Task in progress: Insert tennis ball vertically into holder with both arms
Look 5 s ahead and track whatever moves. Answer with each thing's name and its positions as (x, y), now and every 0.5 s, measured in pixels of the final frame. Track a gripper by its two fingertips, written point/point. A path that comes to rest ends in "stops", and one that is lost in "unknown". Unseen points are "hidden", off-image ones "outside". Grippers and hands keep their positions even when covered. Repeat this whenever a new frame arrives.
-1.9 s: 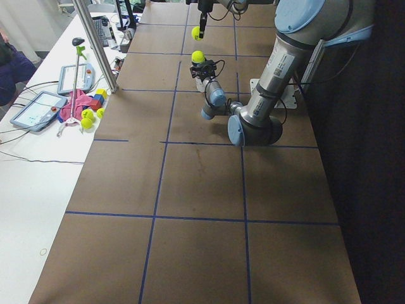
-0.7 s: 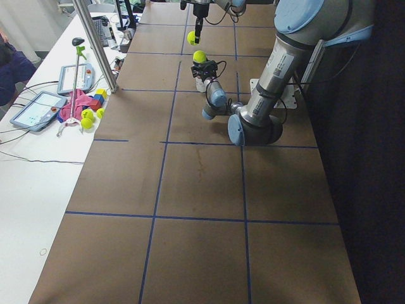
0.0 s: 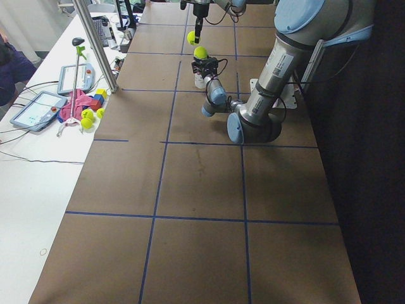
yellow tennis ball: (201, 53) (201, 56) (202, 58) (203, 60) (204, 60) (205, 61) (205, 62) (205, 62) stops
yellow tennis ball: (193, 38) (195, 40) (197, 41) (198, 43) (200, 45) (201, 46) (201, 46) (201, 47) (202, 48) stops
clear labelled tennis ball can: (201, 71) (202, 73) (203, 75) (204, 76) stops
robot's left gripper: (195, 58)/(206, 55) (194, 60)/(205, 58) (196, 63)/(207, 60) (198, 65)/(209, 62) stops
robot's right gripper: (196, 43)/(197, 39) (197, 43)/(198, 39) (200, 46)/(201, 41) (201, 48)/(202, 43) (203, 51)/(204, 45) (204, 52)/(204, 46) (204, 52)/(205, 46) (205, 53)/(205, 47) (206, 54)/(206, 48) stops

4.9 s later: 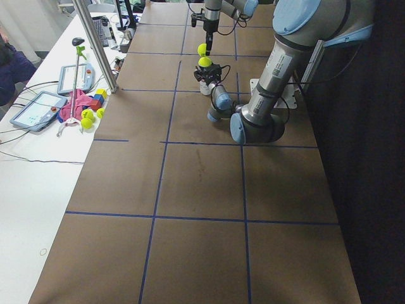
yellow tennis ball: (205, 63) (205, 72) (206, 80) (206, 88) stops
yellow tennis ball: (204, 50) (204, 52) (205, 53) (206, 54) (205, 56) (205, 60) (205, 66) (206, 73) (206, 79) stops
robot's left gripper: (197, 67)/(210, 62) (196, 66)/(210, 62) (196, 67)/(210, 62) (196, 67)/(210, 62) (196, 67)/(210, 62) (196, 67)/(210, 62) (196, 67)/(210, 62) (196, 65)/(209, 60) (195, 58)/(209, 53) (193, 57)/(208, 52) (191, 56)/(205, 51)
robot's right gripper: (207, 55)/(207, 50) (208, 57)/(208, 51) (210, 59)/(209, 53) (209, 60)/(209, 54) (209, 61)/(208, 54) (207, 63)/(207, 56) (208, 63)/(207, 54) (207, 60)/(207, 52) (206, 59)/(206, 50) (204, 52)/(203, 45) (194, 38)/(194, 32)

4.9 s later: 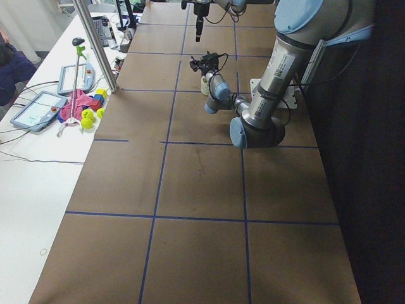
robot's left gripper: (192, 56)/(206, 52) (187, 50)/(201, 46) (177, 47)/(192, 44) (166, 55)/(180, 51) (151, 71)/(166, 66) (140, 102)/(155, 95) (135, 142)/(147, 130) (152, 189)/(160, 173) (167, 209)/(174, 189) (173, 216)/(179, 194) (169, 216)/(177, 195)
robot's right gripper: (197, 42)/(197, 35) (185, 28)/(185, 21) (177, 13)/(176, 6) outside outside outside outside outside outside stops

